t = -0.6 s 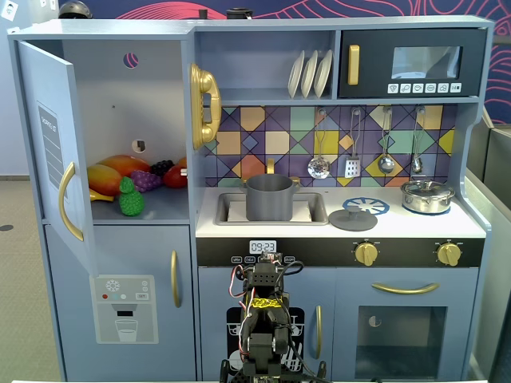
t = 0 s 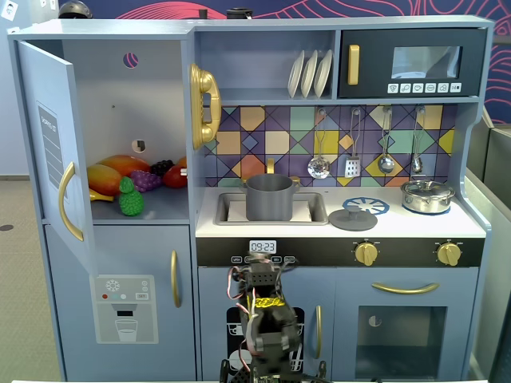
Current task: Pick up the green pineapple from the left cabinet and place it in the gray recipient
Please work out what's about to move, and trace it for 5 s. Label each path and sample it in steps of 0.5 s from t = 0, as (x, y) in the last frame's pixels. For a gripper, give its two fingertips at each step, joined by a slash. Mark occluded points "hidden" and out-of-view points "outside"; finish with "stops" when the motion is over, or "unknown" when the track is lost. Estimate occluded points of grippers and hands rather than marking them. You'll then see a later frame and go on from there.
green toy pineapple: (130, 198) (130, 198) (130, 198) (130, 198) (130, 198) (131, 193) (153, 174) hidden hidden hidden hidden
black robot gripper: (256, 259)/(263, 259) (210, 241)/(225, 238) (164, 223)/(187, 216) (118, 206)/(148, 195) (112, 205)/(143, 193) (114, 200)/(138, 192) (137, 182)/(160, 174) (190, 174)/(213, 170) (249, 171)/(272, 170) (261, 177)/(286, 177) (262, 186)/(279, 186)

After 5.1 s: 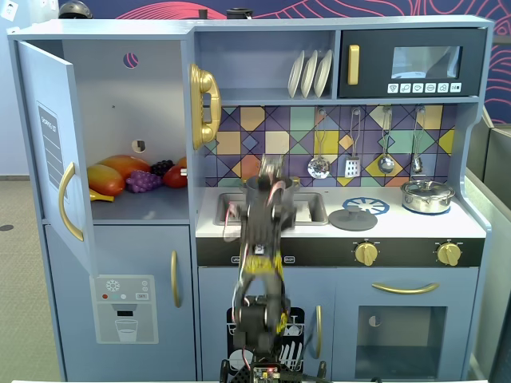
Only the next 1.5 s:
black robot gripper: (263, 188)/(278, 188) (264, 238)/(273, 238) (265, 259)/(271, 259) (265, 259)/(271, 259)

